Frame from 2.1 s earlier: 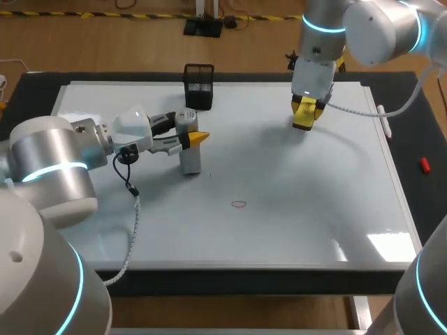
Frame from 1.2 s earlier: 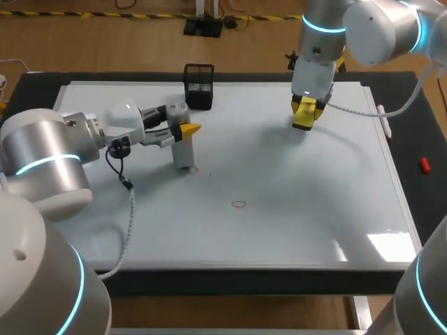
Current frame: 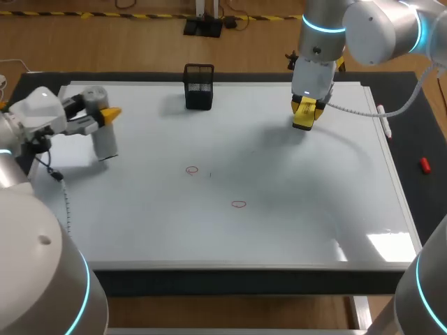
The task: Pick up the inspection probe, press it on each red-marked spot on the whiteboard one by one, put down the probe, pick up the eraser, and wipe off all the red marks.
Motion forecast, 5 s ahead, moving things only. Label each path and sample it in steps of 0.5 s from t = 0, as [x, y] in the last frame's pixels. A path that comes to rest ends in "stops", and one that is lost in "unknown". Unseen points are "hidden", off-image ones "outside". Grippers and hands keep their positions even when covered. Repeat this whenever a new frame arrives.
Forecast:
gray cylindrical inspection probe: [101, 124] [87, 124] [72, 125] stops
yellow whiteboard eraser: [306, 112] [306, 112] [305, 112] [268, 128] [231, 143] [194, 158] [181, 163] [177, 166] [184, 167] [196, 167] [205, 163]
robot's left gripper: [105, 102] [78, 101] stops
robot's right gripper: [307, 113] [307, 113] [306, 113] [268, 126] [223, 150] [194, 158] [179, 163] [177, 166] [182, 169] [197, 167] [206, 163]

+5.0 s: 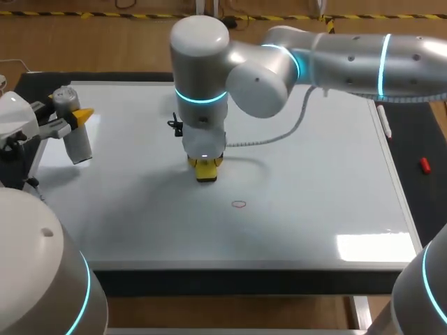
gray cylindrical inspection probe: [72, 125] [72, 125] [72, 125] [74, 126] [87, 131] [99, 136] [143, 158] [188, 171] [211, 174] [229, 174] [243, 175]
yellow whiteboard eraser: [205, 163] [224, 142] [259, 126] [279, 116] stops
robot's left gripper: [76, 103] [76, 103] [76, 103] [76, 103] [76, 103] [102, 114] [149, 139] [198, 154] [233, 157] [253, 156] [254, 157]
robot's right gripper: [206, 163] [225, 143] [263, 125] [281, 117] stops

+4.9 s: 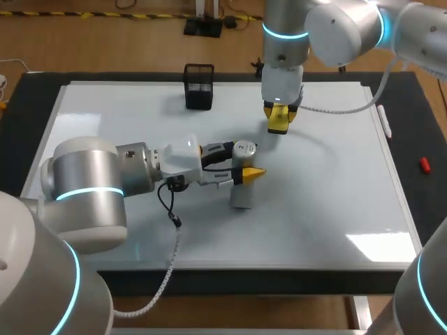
gray cylindrical inspection probe: [243, 174] [242, 176] [242, 175] [224, 160] [183, 148] [130, 143] [108, 147] [101, 149] stops
yellow whiteboard eraser: [280, 116] [280, 116] [280, 116] [280, 116] [280, 116] [280, 116] [280, 116] [277, 118] [253, 149] [234, 184] [219, 198]
robot's left gripper: [254, 157] [254, 159] [254, 158] [234, 140] [190, 127] [135, 121] [106, 125] stops
robot's right gripper: [281, 117] [281, 117] [281, 117] [281, 117] [281, 117] [281, 117] [281, 117] [277, 119] [254, 148] [236, 183] [220, 198]

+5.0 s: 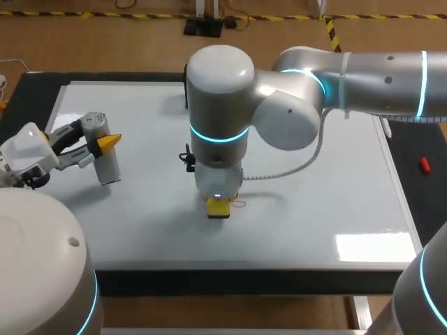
yellow whiteboard eraser: [219, 198] [224, 203] [237, 204] [250, 204] [259, 200] [233, 193] [214, 199] [230, 198] [245, 197] [260, 196] [266, 187]
robot's right gripper: [220, 198] [224, 203] [237, 205] [252, 206] [260, 201] [233, 193] [214, 199] [223, 201] [247, 201] [260, 197] [269, 183]

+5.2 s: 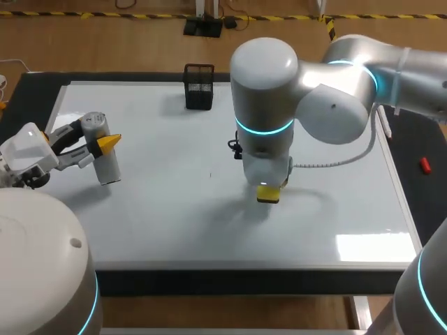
yellow whiteboard eraser: [269, 183] [267, 164] [265, 146] [256, 121] [254, 107] [251, 102] stops
robot's right gripper: [270, 183] [270, 182] [266, 146] [254, 122] [253, 107] [251, 103] [252, 104] [255, 104] [265, 97] [279, 86] [294, 79]

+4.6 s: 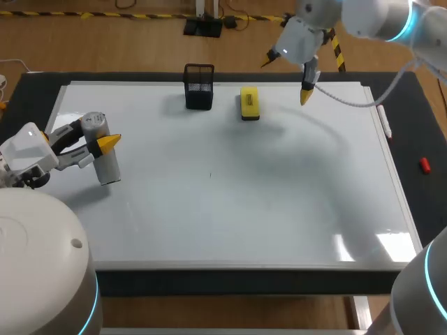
gray cylindrical inspection probe: [101, 149] [101, 149] [101, 149] [101, 149] [104, 130] [110, 103] [126, 65] [150, 42] [171, 35] [186, 34] [194, 40]
robot's left gripper: [104, 126] [104, 126] [104, 126] [104, 126] [108, 112] [116, 80] [132, 42] [157, 19] [179, 11] [192, 12] [199, 20]
robot's right gripper: [283, 86] [297, 75] [307, 70] stops

